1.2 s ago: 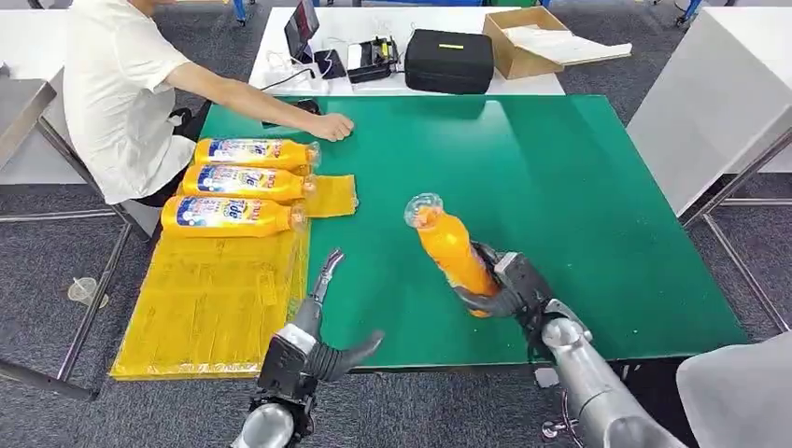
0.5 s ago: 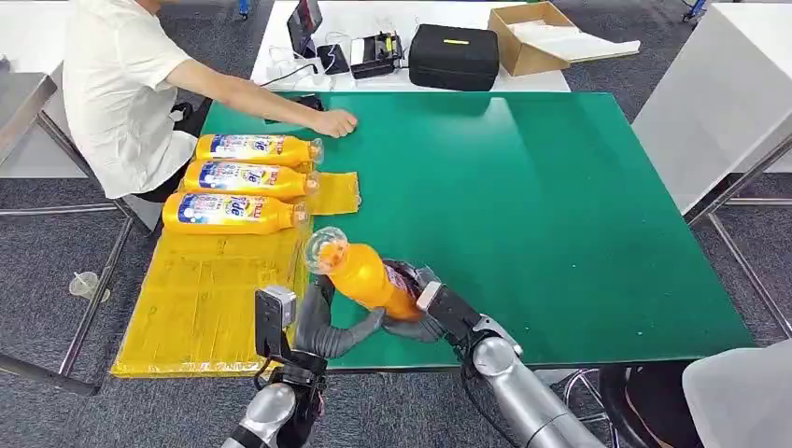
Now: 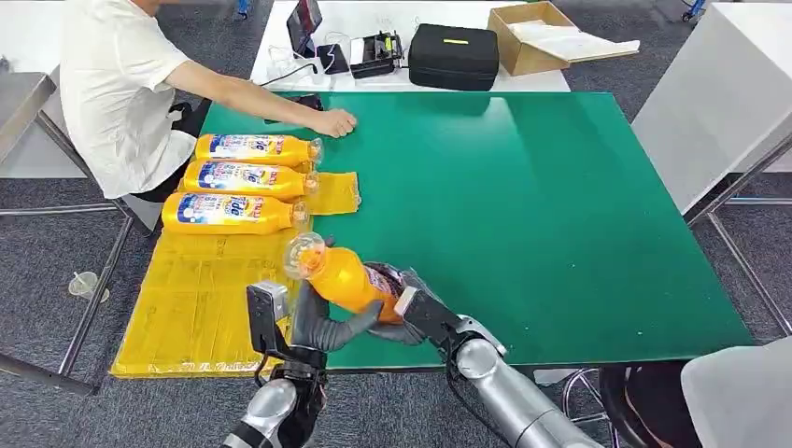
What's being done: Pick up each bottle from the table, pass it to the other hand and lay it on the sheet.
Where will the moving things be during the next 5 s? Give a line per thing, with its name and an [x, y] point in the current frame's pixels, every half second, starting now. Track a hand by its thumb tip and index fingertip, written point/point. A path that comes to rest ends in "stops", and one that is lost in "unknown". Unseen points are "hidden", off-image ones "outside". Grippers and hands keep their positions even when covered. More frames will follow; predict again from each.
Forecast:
orange detergent bottle: [346, 281] [333, 277] [320, 285] [289, 290] [255, 290] [265, 283] [277, 277] [288, 273] [292, 278] stops
left robot hand: [379, 303]/[327, 244] [367, 282]/[335, 250] [354, 287]/[318, 256] [319, 296]/[299, 259] [281, 300]/[287, 260] [290, 294]/[298, 258] [301, 290]/[309, 253] [314, 288]/[319, 246] [337, 291]/[324, 233] [352, 292]/[319, 230] [354, 291]/[308, 236]
right robot hand: [369, 327]/[366, 265] [351, 326]/[354, 262] [377, 340]/[390, 267] [421, 338]/[448, 264] [459, 321]/[498, 254] [452, 307]/[492, 243] [454, 308]/[495, 245] [457, 308]/[501, 246] [468, 300]/[518, 244] [464, 299]/[523, 248] [449, 303]/[516, 257]
human hand on the right: outside outside outside outside [673, 240]/[658, 262] [691, 238]/[676, 261] outside outside outside outside outside

